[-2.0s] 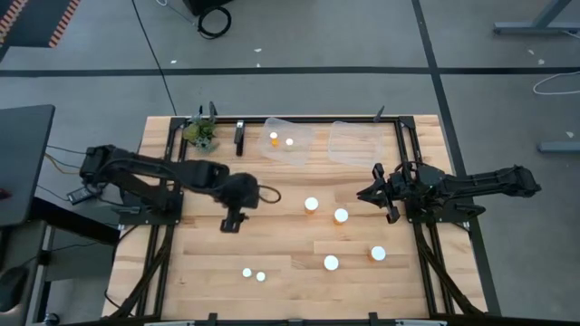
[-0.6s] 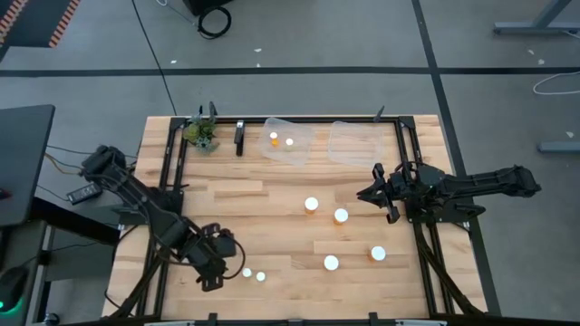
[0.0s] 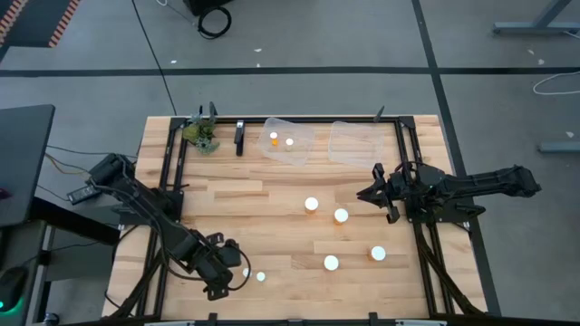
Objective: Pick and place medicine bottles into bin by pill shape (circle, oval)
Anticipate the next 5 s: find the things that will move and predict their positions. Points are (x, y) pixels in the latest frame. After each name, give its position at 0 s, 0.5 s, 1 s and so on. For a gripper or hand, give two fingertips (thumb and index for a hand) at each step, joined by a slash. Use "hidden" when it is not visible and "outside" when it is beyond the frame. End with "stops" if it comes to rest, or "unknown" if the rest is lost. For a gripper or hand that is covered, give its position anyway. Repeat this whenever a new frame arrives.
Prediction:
robot's left gripper: (229, 267)/(230, 279) (231, 271)/(232, 282) (235, 275)/(237, 286) (238, 276)/(240, 288) (235, 270)/(236, 284) (246, 267)/(246, 280) (250, 268)/(249, 279) (250, 270)/(249, 278) (248, 269)/(247, 277) (249, 259)/(248, 267) (258, 244)/(257, 251)

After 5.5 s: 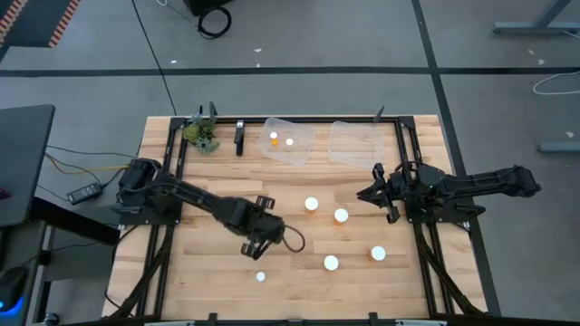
small white-capped medicine bottle: hidden hidden hidden hidden hidden hidden (301, 126) (315, 119) hidden hidden hidden
human hand: outside outside outside outside outside (272, 324)/(277, 316) (276, 324)/(284, 314) (285, 323)/(296, 308) (279, 323)/(285, 311) (276, 324)/(283, 317) (272, 324)/(279, 320)
robot's left gripper: (269, 226)/(267, 232) (279, 194)/(277, 201) (284, 172)/(281, 178) (290, 151)/(287, 157) (291, 127)/(289, 133) (300, 122)/(299, 129) (304, 123)/(302, 129) (315, 115)/(314, 122) (303, 128)/(302, 134) (301, 139)/(299, 145) (296, 147)/(295, 152)

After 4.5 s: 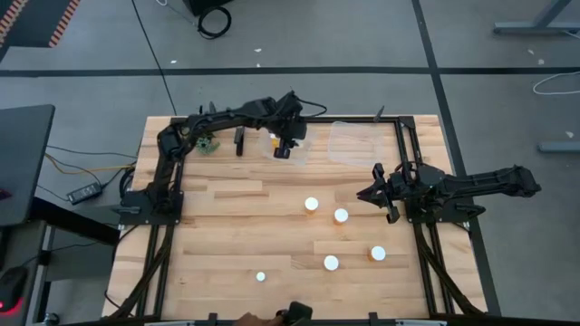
human hand: (276, 324)/(283, 317) (272, 324)/(279, 320) (263, 324)/(271, 318) (258, 324)/(265, 316) (254, 324)/(261, 314) (254, 324)/(261, 312) (256, 324)/(263, 312) outside outside outside outside
robot's left gripper: (301, 139)/(299, 145) (296, 147)/(295, 152) (288, 147)/(287, 153) (283, 143)/(282, 148) (282, 143)/(281, 149) (281, 141)/(280, 150) (282, 133)/(281, 143) (286, 159)/(285, 168) (281, 195)/(279, 204) (276, 216)/(275, 226) (272, 223)/(270, 233)

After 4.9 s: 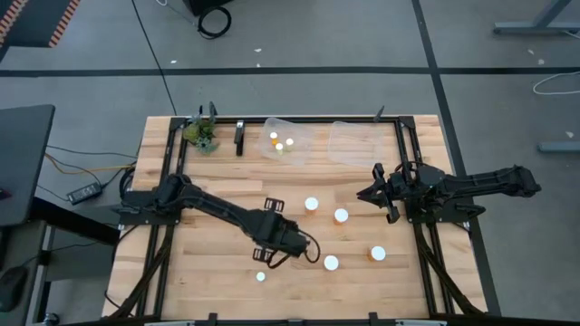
robot's left gripper: (273, 222)/(271, 232) (257, 223)/(256, 232) (245, 241)/(245, 251) (239, 261)/(242, 272) (247, 276)/(249, 286) (249, 277)/(253, 288) (259, 270)/(263, 284) (260, 270)/(263, 284) (261, 272)/(262, 283) (261, 273)/(262, 281) (267, 267)/(267, 275)

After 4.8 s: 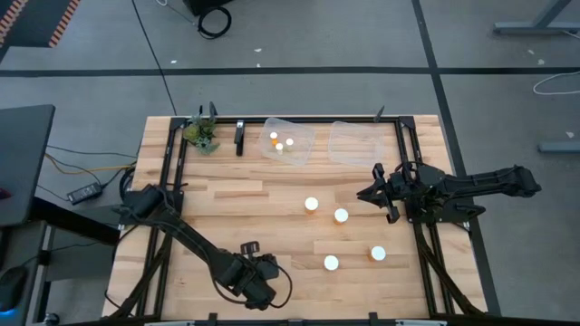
robot's left gripper: (264, 271)/(265, 278) (270, 260)/(271, 268) (279, 248)/(279, 256) (285, 232)/(284, 239) (289, 203)/(288, 210) (293, 178)/(291, 185) (295, 153)/(294, 160) (303, 132)/(302, 139) (303, 128)/(303, 135) (301, 134)/(302, 140) (298, 145)/(298, 151)

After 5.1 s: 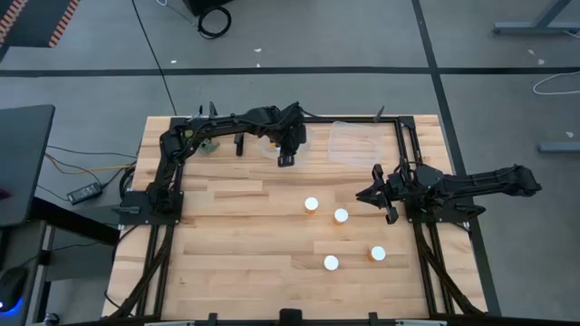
robot's left gripper: (296, 146)/(296, 152) (292, 147)/(292, 153) (291, 150)/(291, 156) (291, 150)/(291, 156) (291, 147)/(290, 156) (291, 151)/(291, 161) (281, 171)/(281, 178) (273, 188)/(272, 195) (260, 204)/(259, 211) (250, 201)/(249, 207) (238, 195)/(238, 202)

